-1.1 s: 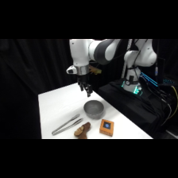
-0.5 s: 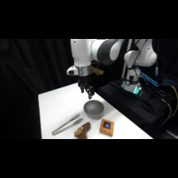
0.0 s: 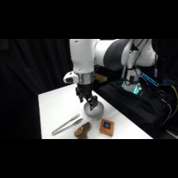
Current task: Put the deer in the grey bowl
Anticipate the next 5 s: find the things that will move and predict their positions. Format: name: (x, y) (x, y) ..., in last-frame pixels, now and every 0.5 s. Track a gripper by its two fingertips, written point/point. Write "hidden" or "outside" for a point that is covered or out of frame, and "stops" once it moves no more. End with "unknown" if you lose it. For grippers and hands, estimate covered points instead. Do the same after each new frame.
brown plush deer: (82, 136) (82, 136) (82, 136) (82, 136) (82, 136) (82, 136) (81, 136) (78, 132) (76, 119) (80, 106) (86, 99)
gripper: (82, 101)/(91, 109) (77, 115)/(88, 124) (76, 124)/(87, 133) (76, 130)/(86, 139) (76, 133)/(86, 141) (80, 138)/(86, 142) (81, 138)/(83, 140) (79, 131)/(81, 133) (77, 114)/(78, 115) (79, 100)/(80, 101) (87, 95)/(88, 96)

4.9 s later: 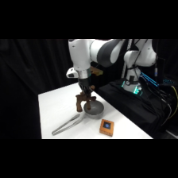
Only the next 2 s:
brown plush deer: (85, 98) (89, 101) (89, 105) stops
gripper: (86, 95)/(87, 96) (90, 97)/(91, 98) (90, 98)/(96, 102) (89, 97)/(97, 102) (86, 90)/(94, 96)

